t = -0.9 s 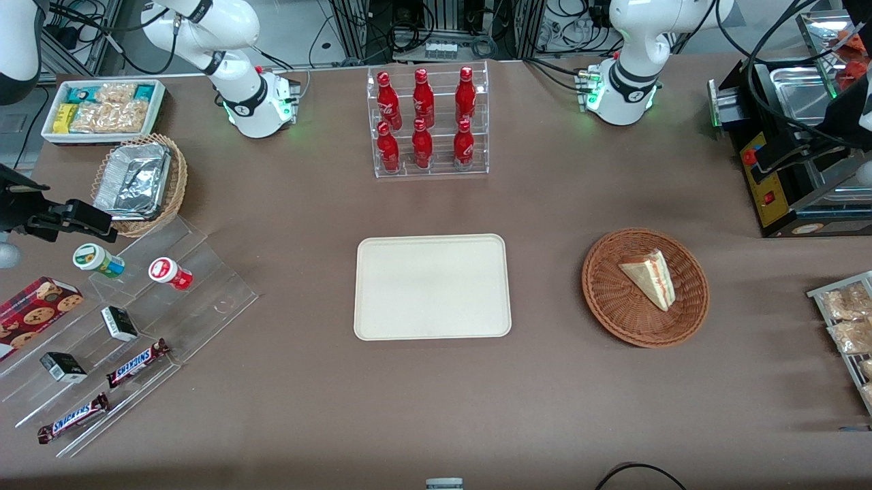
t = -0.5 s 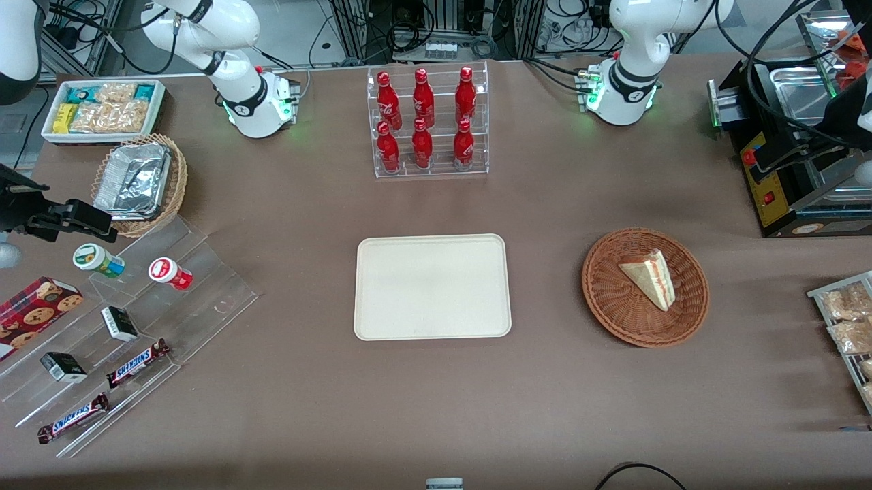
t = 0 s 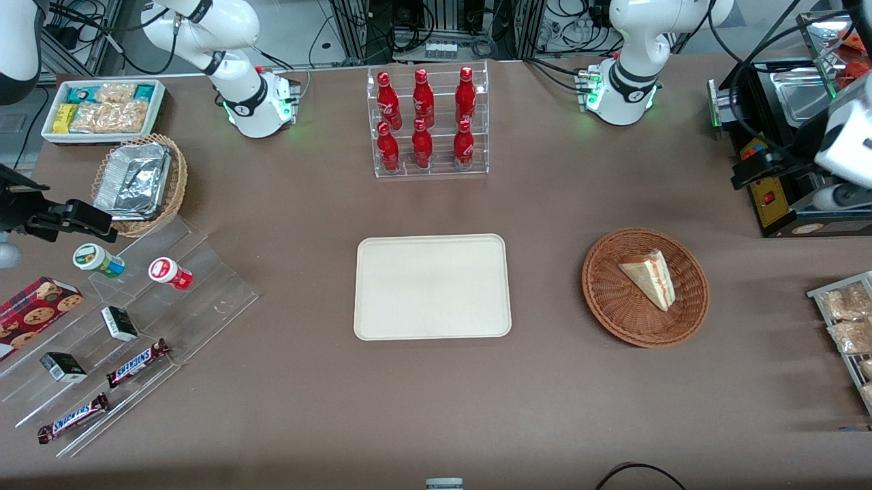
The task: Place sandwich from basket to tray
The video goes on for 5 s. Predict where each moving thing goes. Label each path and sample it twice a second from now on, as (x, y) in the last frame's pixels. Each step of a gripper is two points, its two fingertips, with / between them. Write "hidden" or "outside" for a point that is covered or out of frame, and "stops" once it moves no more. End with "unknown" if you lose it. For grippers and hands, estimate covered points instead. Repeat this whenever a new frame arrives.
triangular sandwich: (651, 278) (651, 278) (651, 278) (651, 278) (651, 278) (651, 278) (651, 278) (650, 279) (645, 278) (626, 275) (561, 269)
gripper: (736, 184)/(790, 173) (709, 222)/(755, 208) (681, 245)/(718, 225) (663, 254)/(698, 236) (652, 267)/(684, 249) (646, 278)/(675, 258) (639, 277)/(666, 257) (643, 271)/(653, 264) (648, 266)/(653, 263) (626, 257)/(633, 255) (557, 244)/(564, 244)

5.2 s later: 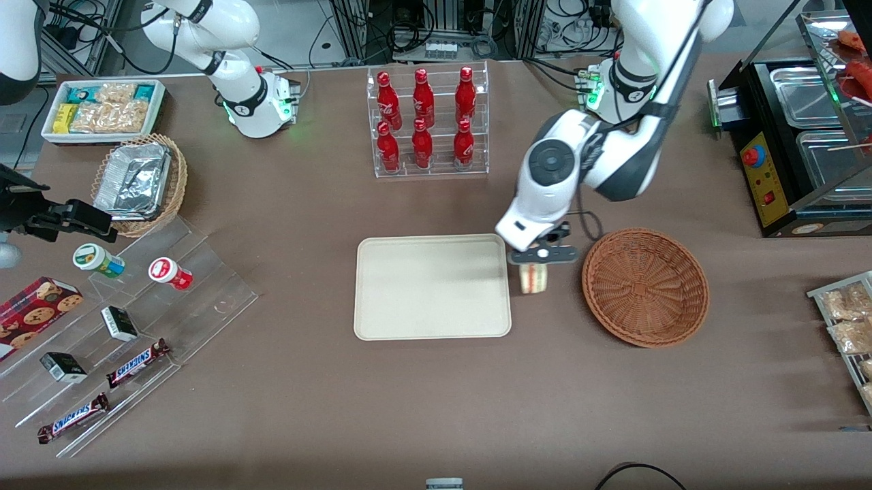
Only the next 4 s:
triangular sandwich: (533, 267) (478, 277) (465, 285) stops
gripper: (532, 244)/(538, 244) (473, 258)/(479, 258) (463, 269)/(469, 269) (456, 272)/(468, 273) (440, 275)/(476, 275) (442, 283)/(481, 283) (510, 292)/(555, 287) (591, 282)/(639, 273) (663, 240)/(715, 231)

